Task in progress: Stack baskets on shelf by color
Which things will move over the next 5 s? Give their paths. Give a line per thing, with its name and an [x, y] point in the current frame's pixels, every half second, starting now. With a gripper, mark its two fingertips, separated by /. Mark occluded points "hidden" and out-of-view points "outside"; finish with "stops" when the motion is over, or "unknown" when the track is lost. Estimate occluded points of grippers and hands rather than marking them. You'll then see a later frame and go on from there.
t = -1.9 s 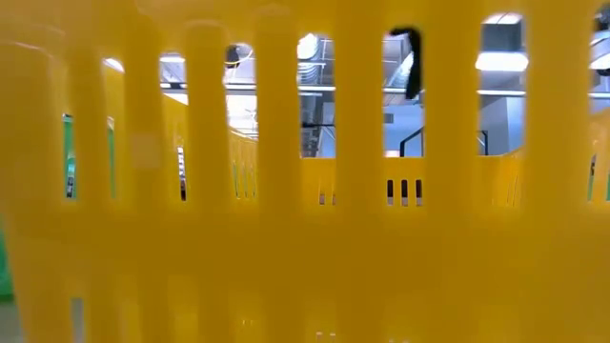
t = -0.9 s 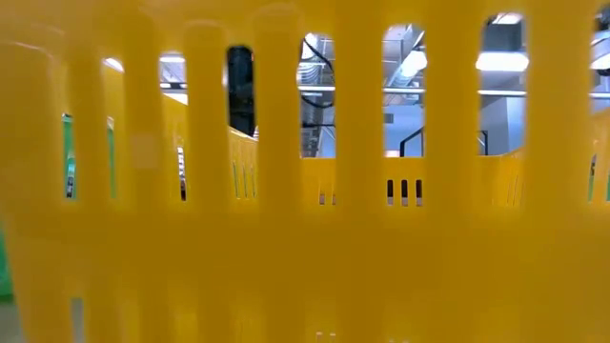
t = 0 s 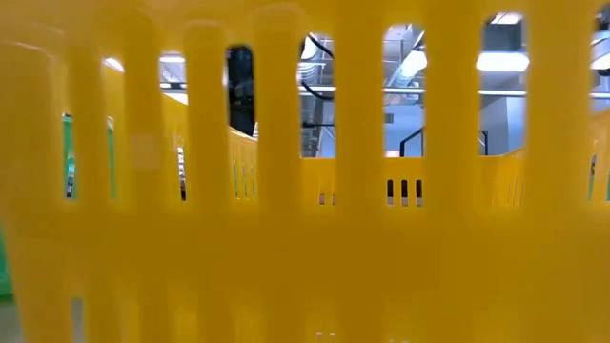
green plastic basket: [259, 181] [267, 177] [289, 160] [282, 166] [275, 173] [269, 179] [267, 181] stops
left gripper: [243, 156]/[249, 155] [244, 171]/[250, 171] [264, 152]/[270, 151] [259, 156]/[264, 155] [253, 161]/[259, 160] [248, 166]/[254, 165] [246, 165]/[253, 164] [238, 157]/[252, 156] [234, 159]/[259, 157] [246, 107]/[265, 107] outside

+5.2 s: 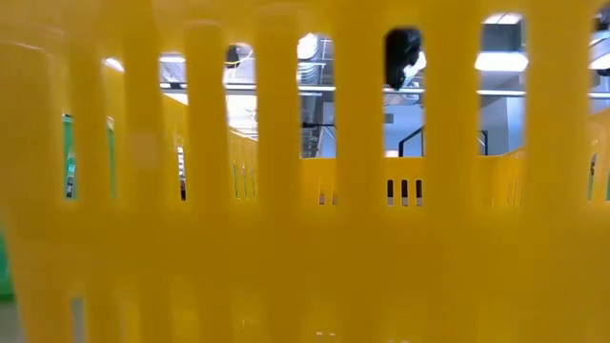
right gripper: [385, 86]/[397, 91] [322, 137]/[354, 137] [322, 141]/[353, 141] [327, 170]/[347, 169] [306, 170]/[318, 170] [313, 150]/[322, 150] [364, 135]/[380, 135] [375, 160]/[385, 159] [374, 153]/[383, 151] [367, 116]/[376, 116] [343, 98]/[352, 98]

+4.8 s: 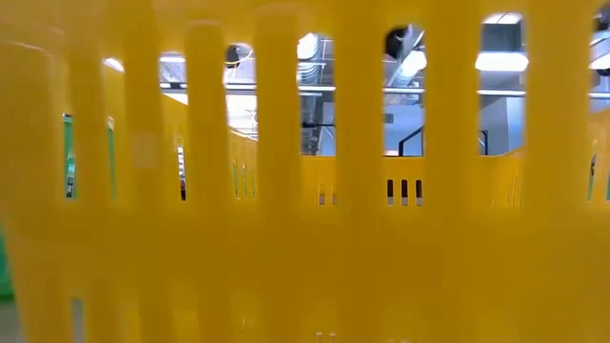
right gripper: [362, 91]/[372, 91] [305, 113]/[314, 114] [246, 126]/[254, 130] [231, 126]/[238, 130] [234, 132]/[242, 136] [237, 143]/[244, 146] [239, 155]/[246, 157] [243, 163]/[250, 165] [248, 145]/[256, 148] [256, 145]/[263, 148] [260, 154]/[267, 156]

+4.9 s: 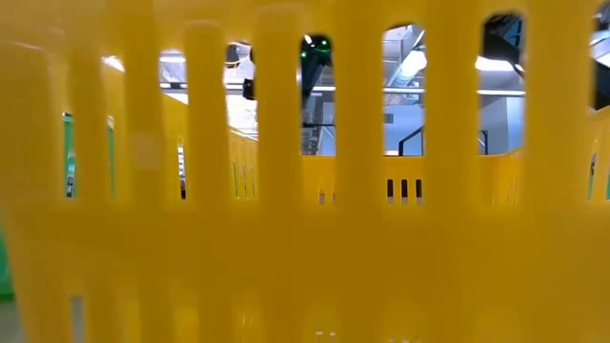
left gripper: outside outside outside outside outside outside [81, 91]/[119, 86] [64, 108]/[105, 103] [58, 131]/[101, 126] [69, 148]/[105, 143] [69, 160]/[95, 156]
right gripper: [262, 157]/[270, 159] [251, 143]/[258, 146] [253, 148]/[260, 151] [256, 157]/[263, 159] [250, 155]/[258, 157] outside outside outside outside outside outside

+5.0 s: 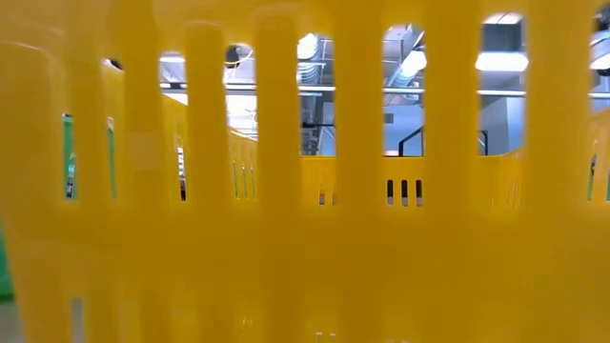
green plastic basket: [59, 202] [63, 202] [63, 202] [63, 202] [63, 202] [74, 199] [88, 195] [195, 110] [254, 100] [272, 125] [269, 135]
left gripper: [69, 160]/[95, 156] [62, 167]/[84, 164] [60, 159]/[89, 156] [77, 153]/[113, 151] [91, 156]/[124, 153] [109, 154]/[130, 152] [129, 151]/[136, 149] [196, 88]/[203, 86] [239, 86]/[244, 85] [250, 113]/[255, 112] [244, 121]/[249, 121]

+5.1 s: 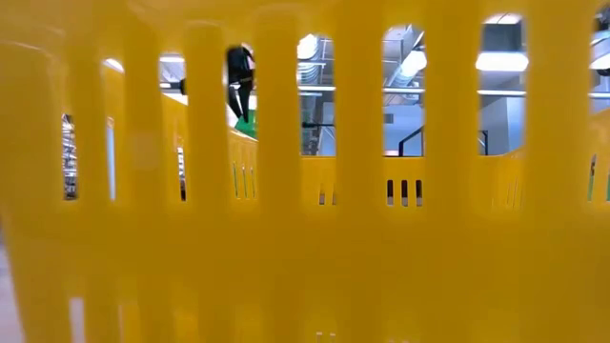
green plastic basket: [268, 135] [265, 137] [263, 140] [261, 143] [261, 152] [259, 172] [259, 176] stops
left gripper: [242, 122]/[248, 122] [240, 125]/[245, 125] [237, 129]/[243, 129] [235, 132]/[241, 132] [235, 139]/[241, 138] [236, 150]/[245, 149] [251, 135]/[262, 134] [244, 113]/[254, 110] [226, 124]/[233, 122] [224, 129]/[231, 127] [237, 148]/[246, 146]

